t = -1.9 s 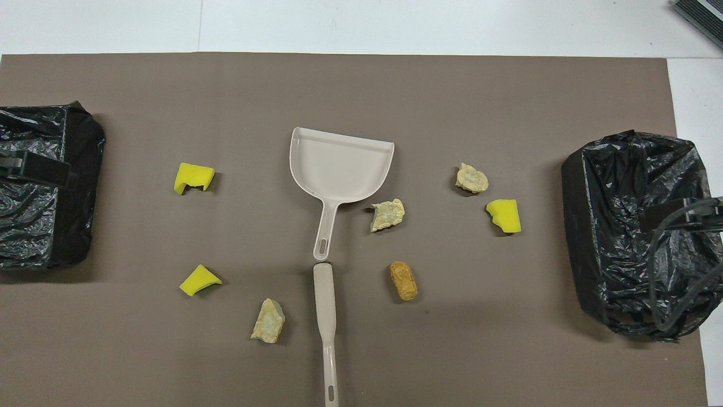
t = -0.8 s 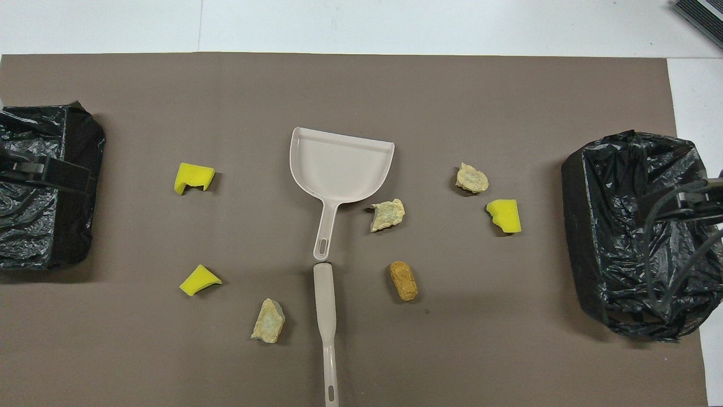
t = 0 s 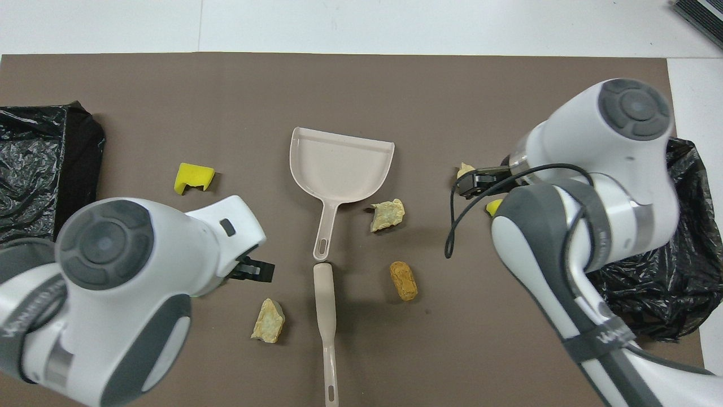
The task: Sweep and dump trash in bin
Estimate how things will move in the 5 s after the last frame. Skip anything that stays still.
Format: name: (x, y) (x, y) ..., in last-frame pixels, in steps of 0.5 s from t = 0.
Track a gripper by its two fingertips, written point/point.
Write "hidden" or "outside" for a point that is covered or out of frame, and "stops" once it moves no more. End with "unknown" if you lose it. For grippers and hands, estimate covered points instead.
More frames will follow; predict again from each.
beige hand brush: (327, 330) (327, 330) (327, 330) (326, 330) (322, 328) (328, 326) (319, 326) (298, 346) (251, 332) (214, 272) (179, 222)
small yellow-green sponge piece: hidden (200, 280) (200, 280) (200, 280) (200, 280) (200, 280) (200, 280) (200, 280) (200, 280) (196, 274) (188, 267)
large tan scrap: (268, 322) (268, 322) (268, 322) (268, 322) (268, 322) (268, 322) (268, 322) (268, 322) (239, 304) (218, 267) (204, 238)
robot's left gripper: (262, 270)/(211, 261) (334, 333)/(288, 328) (348, 372)/(312, 368) (328, 358)/(320, 357) (322, 364)/(314, 363) (329, 363)/(306, 361) (319, 357)/(306, 356) (295, 385)/(283, 382) (244, 378)/(232, 374) (209, 303)/(197, 299) (168, 257)/(155, 255)
robot's right gripper: (504, 190)/(459, 192) (441, 205)/(396, 200) (400, 214)/(356, 206) (407, 207)/(363, 199) (408, 206)/(364, 199) (422, 211)/(380, 204) (423, 212)/(381, 205) (417, 210)/(374, 202) (403, 213)/(360, 205) (360, 236)/(318, 227) (351, 232)/(310, 224)

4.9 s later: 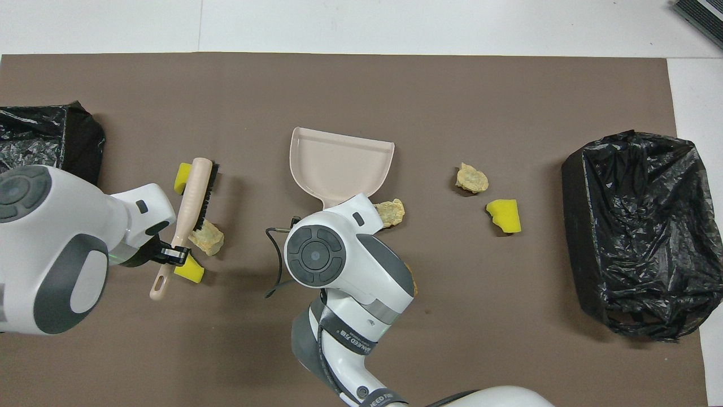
beige dustpan: (340, 174) (340, 174) (346, 154) (365, 149) (382, 176) (379, 210) (370, 229) (366, 230) (366, 227) (374, 224) (376, 224)
beige hand brush: (186, 224) (151, 216) (148, 207) (154, 229) (157, 256) (142, 278) (151, 286) (194, 273) (232, 258) (305, 283) (332, 293)
notched yellow sponge piece: (194, 177) (194, 177) (194, 177) (205, 188) (218, 195) (223, 197) (223, 197) (226, 192) (235, 180) (244, 179) (245, 180)
small yellow-green sponge piece: (189, 267) (188, 266) (188, 266) (188, 266) (188, 266) (188, 266) (193, 265) (216, 255) (254, 235) (306, 250) (320, 257)
large tan scrap: (204, 237) (200, 239) (200, 239) (200, 239) (205, 242) (208, 244) (209, 244) (223, 234) (255, 212) (314, 209) (319, 219)
jagged tan scrap: (387, 215) (387, 215) (387, 215) (387, 215) hidden hidden (403, 218) hidden (403, 220) stops
robot's left gripper: (178, 259)/(166, 257) (134, 245)/(120, 244) (138, 227)/(125, 226) (143, 258)/(131, 255) (151, 288)/(139, 284) (142, 305)/(128, 306) (162, 321)/(149, 328) (224, 290)/(213, 295) (264, 287)/(252, 290) (314, 317)/(302, 317) (335, 332)/(322, 331)
robot's right gripper: (352, 231)/(311, 223) (342, 233)/(317, 229) (344, 215)/(330, 215) (401, 187)/(387, 194) (435, 187)/(429, 201) (434, 199)/(435, 214) (421, 211)/(422, 226) (423, 213)/(424, 228) (426, 223)/(423, 237) (432, 227)/(428, 241) (433, 226)/(430, 240)

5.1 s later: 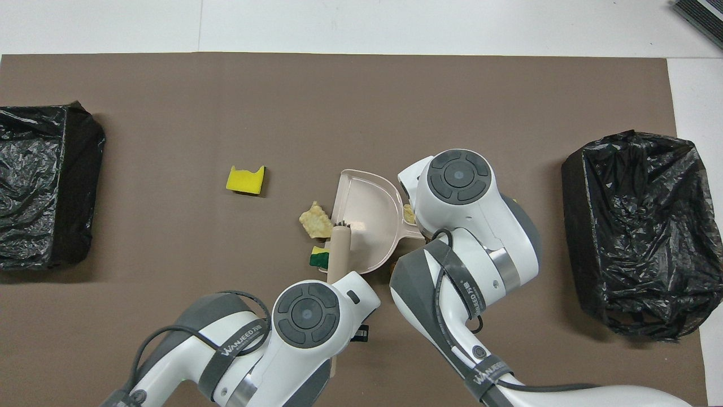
beige dustpan: (376, 224) (376, 224) (376, 224) (376, 224) (376, 224) (378, 225) (374, 222) (385, 207) (434, 182) (493, 172) (557, 176)
beige hand brush: (336, 294) (289, 277) (229, 234) (211, 216) (282, 258) (330, 282) (331, 287) (301, 313) (295, 349) (307, 362) (314, 367)
notched yellow sponge piece: (245, 180) (245, 180) (245, 180) (257, 183) (319, 199) (356, 205) (350, 199) (359, 186) (405, 159) (462, 148) (525, 151)
small yellow-green sponge piece: (321, 258) (327, 258) (328, 258) (328, 258) (334, 263) (359, 264) (362, 257) (378, 244) (427, 224) (484, 215) (548, 221)
large tan scrap: (316, 222) (316, 222) (316, 222) (316, 222) (339, 237) (367, 240) (366, 234) (382, 220) (429, 197) (486, 187) (550, 192)
robot's left gripper: (324, 330)/(311, 330) (253, 280)/(239, 281) (181, 245)/(169, 244) (202, 245)/(191, 243) (275, 287)/(264, 285) (344, 322)/(332, 321) (339, 321)/(326, 322) (311, 346)/(296, 348) (302, 385)/(288, 387) outside outside
robot's right gripper: (433, 226)/(430, 240) (432, 224)/(429, 238) (434, 222)/(432, 237) (434, 221)/(432, 236) (434, 221)/(432, 236) (439, 221)/(438, 235) (433, 216)/(432, 230) (447, 193)/(448, 208) (498, 167)/(499, 182) (576, 157)/(576, 172) (637, 155)/(638, 171)

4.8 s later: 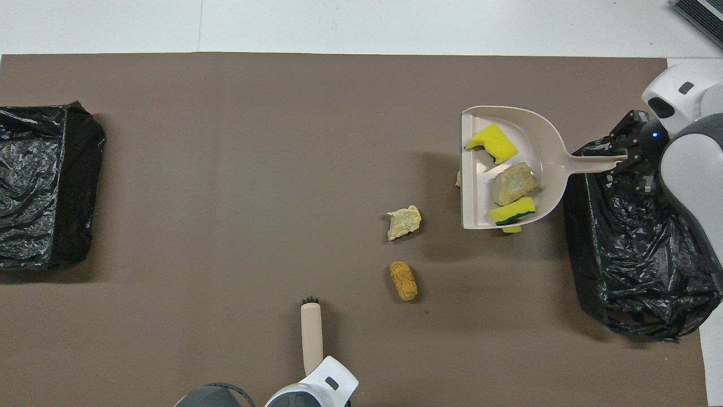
beige dustpan: (523, 167) (621, 191) (691, 214) (711, 229) (718, 234) (694, 213) (588, 155) (436, 140) (359, 152) (343, 156) (344, 165)
notched yellow sponge piece: (491, 142) (590, 168) (652, 192) (642, 198) (619, 187) (619, 187) hidden (619, 187) stops
small yellow-green sponge piece: (513, 211) (613, 238) (678, 261) (661, 275) (619, 282) stops
large tan scrap: (515, 183) (616, 209) (683, 230) (668, 231) (629, 218) (629, 218) hidden (629, 218) stops
robot's left gripper: outside (323, 404)/(310, 405) (320, 397)/(301, 397) (318, 353)/(274, 352) (247, 280)/(193, 272) (153, 242)/(87, 230) (136, 218)/(70, 208) (123, 212)/(56, 203) (123, 213)/(57, 203) (120, 210)/(53, 201) (134, 195)/(69, 185)
robot's right gripper: (612, 154)/(613, 170) (712, 169)/(713, 186) outside outside outside outside/(718, 214) (558, 182)/(541, 189) (432, 188)/(417, 190) (353, 213)/(338, 212) (348, 212)/(334, 211) (353, 218)/(329, 217)

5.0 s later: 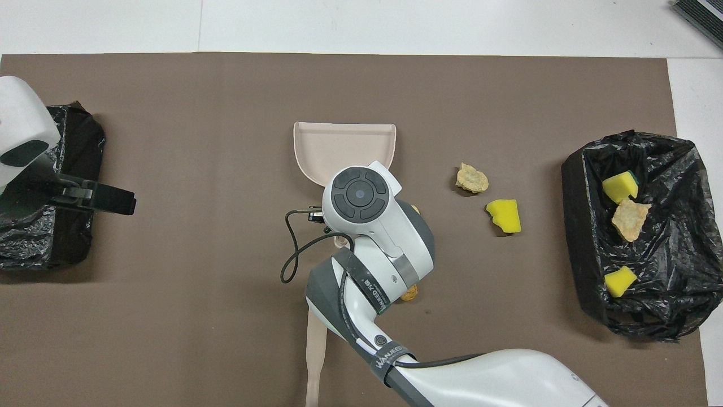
beige dustpan: (345, 166) (345, 166) (345, 166) (345, 166) (345, 165) (337, 166) (292, 184) (269, 213) (266, 216) (281, 232) (287, 235)
beige hand brush: (315, 356) (315, 356) (315, 356) (315, 356) (315, 356) (315, 356) (315, 356) (315, 356) (315, 356) (313, 359) (352, 326)
robot's left gripper: (137, 191)/(73, 181) (217, 175)/(162, 160) (310, 176)/(266, 166) (356, 212)/(315, 204) (354, 213)/(320, 207) (321, 210)/(307, 204) (243, 216)/(233, 204) (206, 229)/(202, 214) (204, 231)/(203, 216) (221, 239)/(221, 224) (223, 241)/(222, 226)
robot's right gripper: (354, 218)/(328, 217) (382, 223)/(338, 221) (423, 271)/(377, 268) (437, 310)/(392, 310) (427, 320)/(383, 321) (420, 326)/(376, 328) (379, 355)/(334, 357) (335, 379)/(292, 379) (324, 386)/(291, 387) (318, 391)/(306, 392) (342, 361)/(329, 361)

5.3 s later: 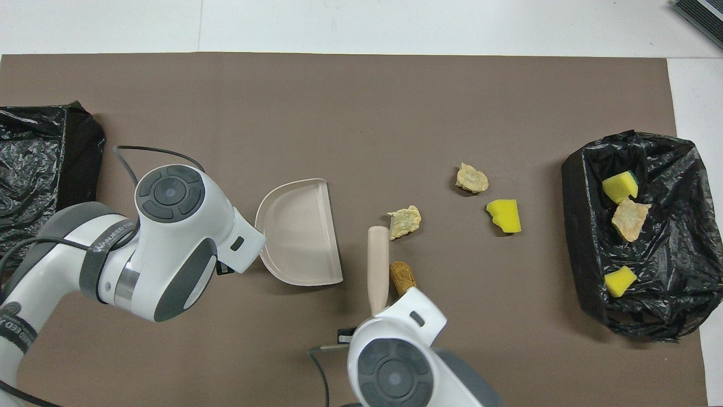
beige dustpan: (289, 235) (304, 252) (311, 254) (312, 254) (312, 254) (310, 251) (308, 249) (309, 251) (310, 254) (311, 265) (312, 270)
beige hand brush: (378, 303) (468, 244) (549, 220) (512, 226) (458, 233) (397, 257) (360, 270) (347, 275) (397, 270) (431, 289) (372, 300)
jagged tan scrap: (403, 222) (403, 222) (403, 222) (403, 222) (395, 225) (350, 246) (310, 270) (308, 267) (315, 257) (313, 269) (312, 275)
oval tan scrap: (471, 179) (471, 179) (471, 179) (451, 180) (417, 186) (357, 200) (344, 202) (347, 211) (347, 214) (354, 225) (352, 228)
squarish yellow sponge piece: (504, 215) (504, 215) (504, 215) (474, 215) (432, 219) (370, 238) (329, 251) (308, 250) (328, 240) (334, 254) (331, 256)
orange-brown nugget: (403, 280) (403, 280) (403, 280) (403, 280) (402, 281) (394, 284) hidden hidden (387, 274) (379, 275) (346, 282)
robot's left gripper: (231, 249)/(229, 234) (248, 267)/(245, 252) (257, 275)/(253, 260) (258, 276)/(254, 261) (258, 275)/(254, 260) (257, 271)/(252, 257) (254, 269)/(250, 254) (253, 269)/(250, 254) (253, 272)/(250, 257) (252, 274)/(252, 258) (253, 278)/(253, 262)
robot's right gripper: (388, 326)/(374, 326) (480, 260)/(467, 261) (559, 239)/(547, 241) (534, 249)/(523, 251) (471, 248)/(461, 252) (405, 280)/(395, 285) (350, 302)/(338, 306) (379, 296)/(367, 299) (456, 285)/(444, 288) (440, 318)/(429, 321) (376, 326)/(365, 329)

